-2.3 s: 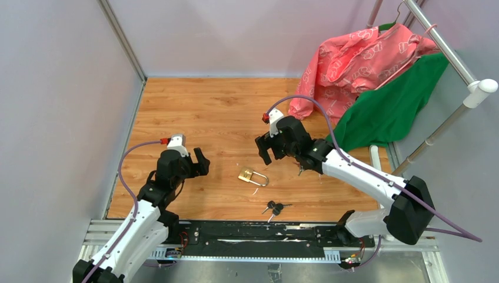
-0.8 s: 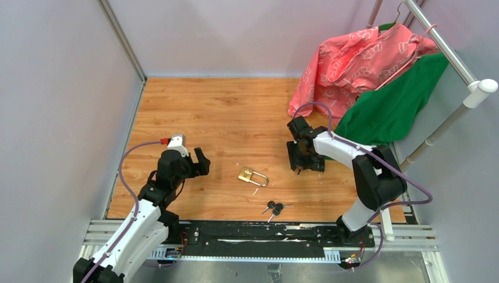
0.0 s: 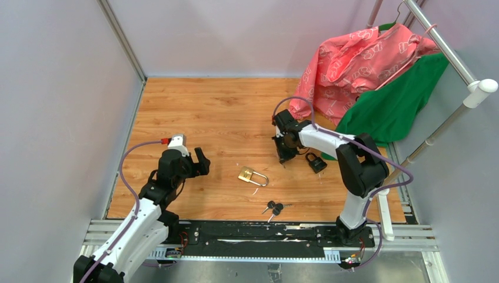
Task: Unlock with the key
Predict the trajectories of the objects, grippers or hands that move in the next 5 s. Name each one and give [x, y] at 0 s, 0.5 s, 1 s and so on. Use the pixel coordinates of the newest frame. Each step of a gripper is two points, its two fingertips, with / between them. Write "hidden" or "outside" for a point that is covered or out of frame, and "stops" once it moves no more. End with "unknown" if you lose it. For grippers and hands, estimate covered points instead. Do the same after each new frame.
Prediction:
small silver keys on a ring: [283, 163] [272, 162] [270, 160] [270, 160] [273, 163] [271, 161] [264, 158] [260, 153] [259, 149] [260, 149] [261, 155]
robot's left gripper: [189, 163]/[209, 160] [189, 163]/[208, 160] [189, 163]/[209, 160] [189, 163]/[209, 160] [189, 163]/[208, 160] [199, 162]/[216, 162] [219, 159]/[231, 163] [240, 164]/[250, 171] [254, 153]/[263, 159] [259, 149]/[265, 152] [265, 152]/[265, 152]
robot's right gripper: [281, 162]/[281, 162] [266, 163]/[277, 159] [265, 157]/[272, 154] [267, 160]/[270, 159] [269, 158]/[269, 158] [267, 159]/[267, 159] [260, 152]/[260, 152] [259, 150]/[259, 150] [261, 141]/[261, 141] stops

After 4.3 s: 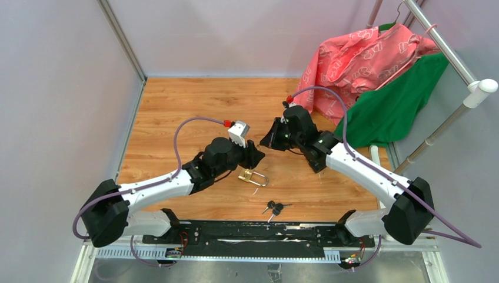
small silver keys on a ring: [260, 147] [260, 153] [261, 159] [262, 165] [260, 172] [260, 176] [260, 180] [260, 182] [265, 174] [277, 162] [289, 155]
robot's left gripper: [257, 149]/[265, 153] [264, 151]/[265, 151] [266, 155]/[266, 155] [261, 180]/[261, 180] [260, 189]/[260, 189] [259, 190]/[259, 190] [259, 189]/[259, 189] [259, 189]/[259, 189] [252, 173]/[264, 187] [244, 171]/[259, 184] [249, 164]/[262, 177]
robot's right gripper: [261, 142]/[261, 142] [263, 141]/[263, 141] [256, 141]/[272, 142] [261, 158]/[270, 150] [260, 176]/[260, 169] [261, 180]/[261, 174] [260, 178]/[260, 176] [260, 178]/[260, 178] [263, 170]/[263, 170] [282, 154]/[282, 154] [293, 150]/[293, 150]

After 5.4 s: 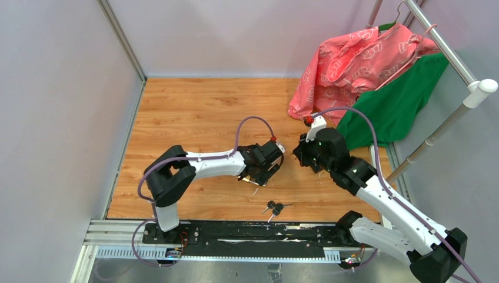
small silver keys on a ring: [293, 156] [294, 157] [294, 157] [286, 150] [270, 142] [252, 137] [238, 136] [225, 136] stops
robot's left gripper: [248, 164]/[261, 177] [243, 152]/[257, 161] [235, 154]/[250, 161] [228, 153]/[244, 160] [219, 132]/[237, 132] [213, 132]/[227, 125] [216, 131]/[221, 124] [218, 129]/[221, 124] [219, 128]/[220, 125] [218, 131]/[221, 125] [222, 128]/[223, 127]
robot's right gripper: [295, 150]/[295, 150] [296, 151]/[296, 151] [296, 152]/[296, 152] [288, 148]/[288, 148] [272, 139]/[272, 139] [248, 141]/[248, 141] [230, 136]/[230, 136] [227, 140]/[227, 140] stops

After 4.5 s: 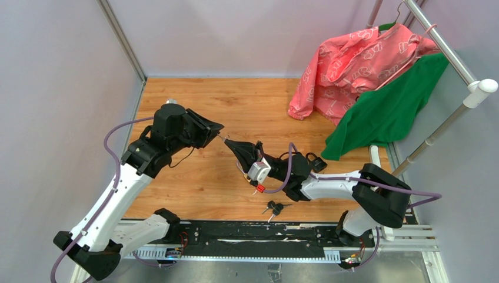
small silver keys on a ring: [224, 138] [222, 136] [221, 135] [217, 131] [214, 129] [213, 127] [213, 125] [213, 124] [215, 128] stops
robot's left gripper: [218, 131]/[221, 125] [222, 128]/[223, 127] [219, 124]/[219, 124] [212, 113]/[212, 113] [211, 105]/[211, 105] [212, 102]/[212, 102] [212, 101]/[212, 101] [212, 100]/[212, 100] [213, 101]/[213, 101] stops
robot's right gripper: [224, 141]/[224, 141] [224, 139]/[224, 139] [221, 152]/[231, 131] [226, 141]/[241, 118] [229, 150]/[236, 133] [224, 134]/[229, 120] [220, 124]/[220, 113] [217, 120]/[217, 114] [212, 119]/[211, 117] [210, 122]/[210, 122] [210, 125]/[210, 125]

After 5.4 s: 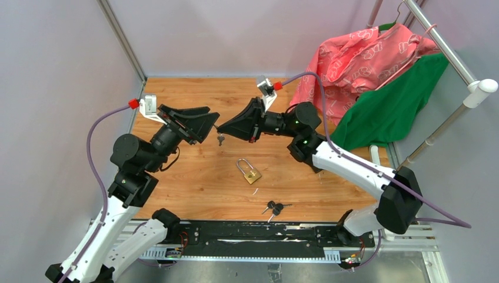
small silver keys on a ring: [220, 137] [235, 145] [245, 151] [246, 154] [248, 156] [248, 153] [246, 140] [246, 136] stops
robot's left gripper: [208, 107]/[217, 111] [227, 119]/[236, 128] [232, 130]/[238, 141] [232, 132]/[237, 145] [238, 141]/[241, 149] [243, 145]/[243, 145] [242, 133]/[242, 133] [239, 128]/[239, 128] stops
robot's right gripper: [219, 127]/[219, 127] [240, 139]/[240, 139] [245, 146]/[245, 146] [245, 150]/[245, 150] [245, 148]/[245, 148] [245, 148]/[245, 148] [248, 142]/[249, 129] [248, 133]/[248, 124] [246, 131]/[246, 125] [243, 131]/[243, 128] [243, 129]/[243, 129]

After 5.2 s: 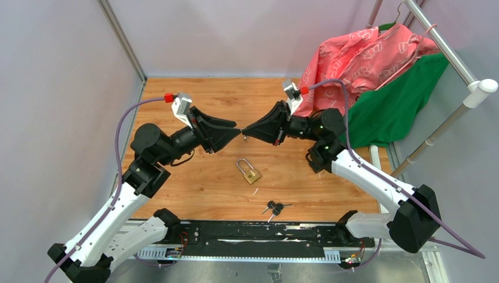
brass padlock: [249, 172] [249, 172] [249, 172] [249, 172] [249, 172] hidden hidden hidden [245, 174] [246, 178] [247, 182]
small silver keys on a ring: [244, 136] [264, 141] [277, 144] [283, 148] stops
robot's left gripper: [236, 123]/[241, 129] [224, 123]/[242, 133] [232, 146]/[250, 152] [242, 161]/[259, 168] [246, 166]/[262, 173] [242, 176]/[258, 184] [239, 162]/[255, 174] [246, 161]/[260, 175] [250, 165]/[262, 178] [251, 170]/[262, 181] [250, 172]/[261, 183]
robot's right gripper: [243, 130]/[243, 130] [261, 137]/[261, 137] [280, 140]/[280, 140] [286, 145]/[286, 145] stops

